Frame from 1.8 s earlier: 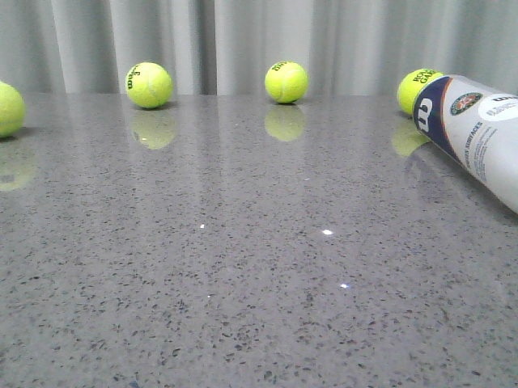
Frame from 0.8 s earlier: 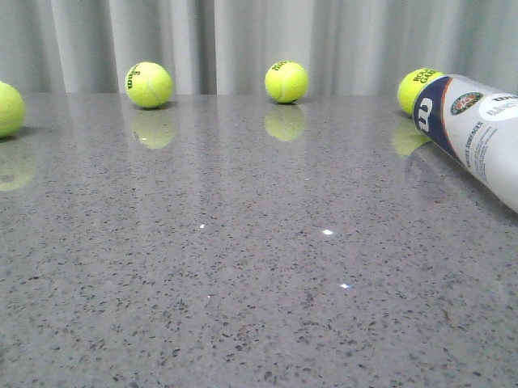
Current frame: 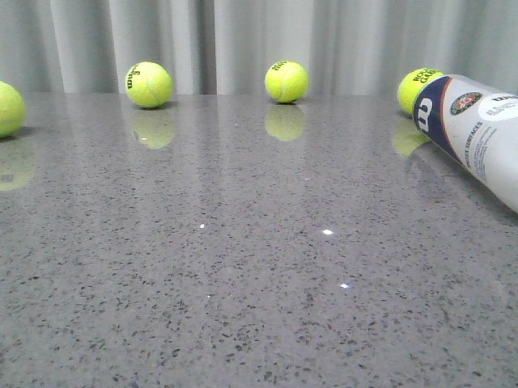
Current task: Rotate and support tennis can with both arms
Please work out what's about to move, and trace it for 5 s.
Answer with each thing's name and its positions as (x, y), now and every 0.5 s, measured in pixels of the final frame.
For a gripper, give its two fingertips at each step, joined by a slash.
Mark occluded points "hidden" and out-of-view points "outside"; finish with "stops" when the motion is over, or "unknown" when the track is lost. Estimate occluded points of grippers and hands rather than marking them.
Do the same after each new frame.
white and blue tennis can: (489, 136) (489, 136) (489, 136) (481, 112) (414, 103) (311, 116) (283, 124) (274, 131) (264, 138) (262, 139) (262, 142)
robot's right gripper: outside outside (466, 117)/outside (467, 128)/outside (376, 60)/(421, 54) (312, 120)/(307, 91) (285, 152)/(277, 121) (276, 158)/(272, 121) (276, 123)/(273, 85) (289, 0)/outside outside

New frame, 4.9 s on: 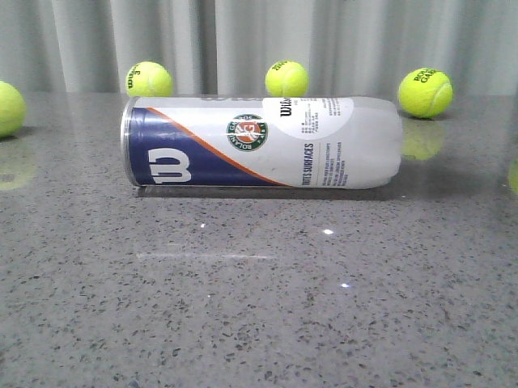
white and blue tennis can: (262, 142) (262, 142) (262, 140) (261, 140) (261, 140) (261, 140) (261, 140) (261, 140) (261, 140) (243, 95) (224, 50)
robot's left gripper: outside outside outside outside outside outside outside (69, 95)/(109, 52) (159, 125)/(185, 92) (186, 86)/(189, 81) outside

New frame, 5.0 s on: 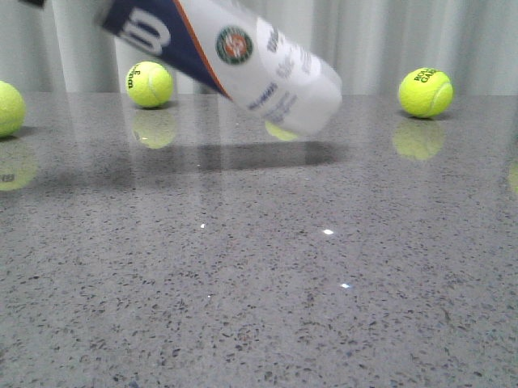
white and blue tennis can: (224, 50) (162, 18) (116, 61) (115, 58) (136, 70) (148, 77) stops

